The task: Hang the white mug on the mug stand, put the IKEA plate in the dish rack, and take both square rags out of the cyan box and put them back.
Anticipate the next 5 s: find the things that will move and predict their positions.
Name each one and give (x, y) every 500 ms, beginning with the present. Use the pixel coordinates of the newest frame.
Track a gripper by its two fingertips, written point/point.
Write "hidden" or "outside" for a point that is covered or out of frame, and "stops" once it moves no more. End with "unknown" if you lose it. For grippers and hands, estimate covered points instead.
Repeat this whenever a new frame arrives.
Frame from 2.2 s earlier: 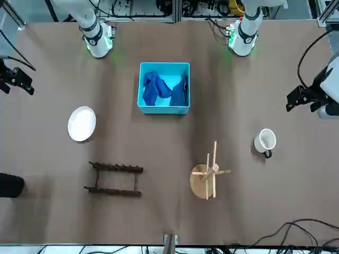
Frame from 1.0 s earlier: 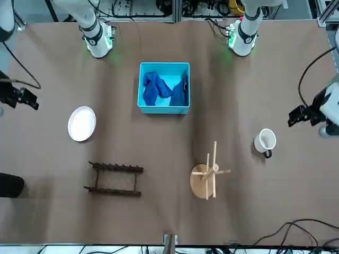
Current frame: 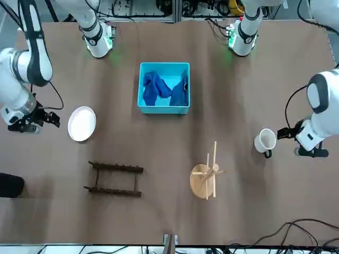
white plate: (82, 124) (82, 124) (82, 124) (82, 124) (82, 126) (82, 130) (72, 126) (59, 120) (66, 131) (68, 143) (66, 157)
white mug with black handle: (265, 142) (265, 142) (265, 142) (265, 141) (268, 143) (269, 151) (265, 160) (259, 168) (251, 172) (244, 171) (237, 165)
left gripper: (58, 126)/(41, 126) (64, 130)/(51, 129) (70, 131)/(59, 129) (72, 132)/(67, 130) (71, 133)/(69, 132) (71, 132)/(68, 130) (58, 126)/(55, 125) (42, 120)/(39, 120) (57, 126)/(55, 127) (64, 134)/(62, 136) (58, 146)/(57, 148)
right gripper: (279, 138)/(296, 140) (272, 140)/(286, 142) (269, 138)/(281, 140) (271, 138)/(276, 139) (275, 140)/(278, 141) (276, 148)/(279, 149) (273, 155)/(275, 157) (268, 161)/(271, 164) (260, 165)/(263, 167) (252, 164)/(254, 166) (244, 157)/(247, 160)

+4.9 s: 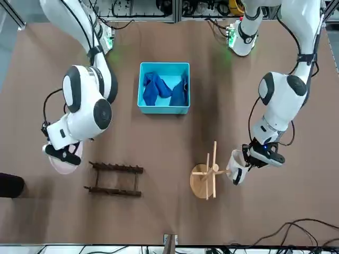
white plate: (65, 155) (70, 166) (74, 171) (75, 173) (76, 174) (77, 175) (79, 175) (81, 175) (84, 174) (87, 172) (89, 172)
white mug with black handle: (237, 166) (234, 162) (231, 161) (227, 161) (224, 161) (221, 162) (220, 166) (220, 179) (220, 174) stops
left gripper: (57, 144)/(56, 146) (62, 155)/(61, 156) (66, 159)/(65, 161) (68, 161)/(67, 163) (70, 162)/(69, 164) (71, 163)/(70, 164) (73, 163)/(72, 165) (76, 163)/(75, 165) (79, 163)/(77, 164) (83, 162)/(79, 163) (88, 164)/(77, 162)
right gripper: (245, 158)/(247, 160) (241, 154)/(244, 156) (238, 152)/(240, 155) (234, 153)/(236, 155) (230, 153)/(232, 156) (227, 154)/(230, 156) (225, 157)/(229, 160) (225, 163)/(236, 170) (229, 161)/(248, 170) (243, 151)/(263, 162) (263, 141)/(286, 150)

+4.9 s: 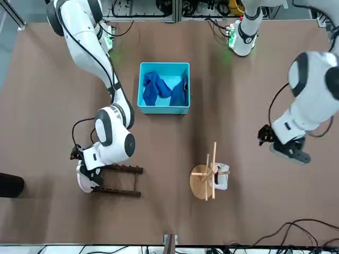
left gripper: (88, 163)/(77, 161) (90, 167)/(76, 165) (92, 170)/(74, 168) (93, 170)/(74, 168) (85, 166)/(63, 165) (47, 143)/(20, 142) (26, 119)/(2, 114) (20, 91)/(0, 88) (26, 88)/(2, 85) (51, 83)/(25, 83) (78, 77)/(54, 79)
right gripper: (260, 145)/(283, 155) (275, 126)/(299, 132) (287, 111)/(311, 114) (284, 115)/(308, 118) stops

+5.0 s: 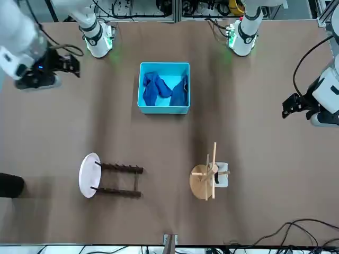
bright blue rag: (155, 88) (155, 88) (155, 88) (155, 88) (155, 88) (155, 88) (155, 88) (154, 89) (152, 89) (149, 90) (129, 90)
left gripper: (78, 77)/(54, 79) (105, 81)/(86, 85) (124, 78)/(108, 82) (141, 72)/(127, 74) (153, 69)/(141, 71) (158, 73)/(147, 75) (160, 78)/(150, 79) (157, 80)/(150, 80) (153, 79)/(149, 79) (149, 78)/(147, 78) (125, 76)/(122, 76)
right gripper: (283, 117)/(308, 119) (283, 117)/(307, 119) (283, 117)/(306, 119) (282, 117)/(306, 119) (269, 112)/(291, 116) (236, 100)/(255, 109) (215, 96)/(232, 106) (207, 96)/(223, 105) (202, 95)/(218, 104) (197, 94)/(213, 103) (178, 90)/(191, 98)

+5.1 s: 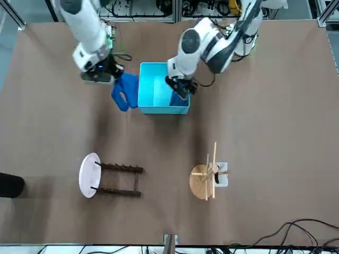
bright blue rag: (125, 91) (99, 97) (78, 104) (75, 112) (77, 114) (74, 118) (80, 121) (96, 122) (98, 120) (88, 118) (87, 117)
dark blue rag: (180, 93) (180, 93) (180, 93) (180, 93) (179, 93) (178, 93) (176, 99) (194, 112) (222, 126) (234, 125) (236, 122)
left gripper: (120, 76)/(118, 76) (91, 83)/(88, 84) (70, 91)/(69, 92) (68, 100)/(67, 101) (70, 104)/(69, 105) (66, 110)/(64, 111) (79, 112)/(78, 113) (98, 112)/(97, 113) (94, 111)/(93, 112) (79, 111)/(77, 112) (78, 109)/(76, 110)
right gripper: (174, 89)/(187, 97) (168, 89)/(182, 94) (167, 90)/(180, 94) (171, 96)/(181, 99) (173, 99)/(181, 100) (175, 99)/(178, 100) (177, 96)/(179, 97) (194, 103)/(197, 104) (222, 123)/(225, 124) (234, 129)/(236, 130) (235, 128)/(238, 129)

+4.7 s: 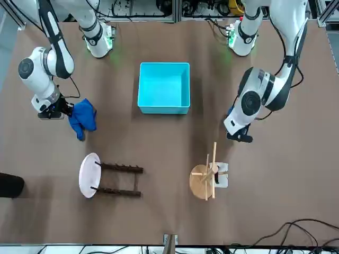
bright blue rag: (83, 117) (90, 116) (98, 114) (104, 110) (113, 89) (131, 74) (150, 73) (150, 81) (152, 87) (153, 90) (153, 91)
dark blue rag: (234, 122) (238, 122) (241, 123) (248, 124) (265, 121) (270, 122) (253, 127) (230, 131) (230, 129) (254, 128) (276, 125)
left gripper: (72, 111)/(70, 112) (82, 108)/(80, 109) (92, 105)/(90, 106) (100, 99)/(98, 100) (110, 75)/(108, 76) (129, 58)/(126, 59) (152, 57)/(150, 58) (154, 67)/(152, 68) (157, 74)/(154, 76) (159, 76)/(151, 79) (147, 93)/(134, 94)
right gripper: (234, 128)/(236, 129) (236, 129)/(239, 130) (239, 130)/(242, 131) (245, 130)/(247, 132) (262, 127)/(264, 129) (267, 127)/(269, 128) (250, 132)/(253, 133) (227, 136)/(230, 137) (227, 137)/(230, 138) (249, 137)/(252, 138) (272, 132)/(274, 133)

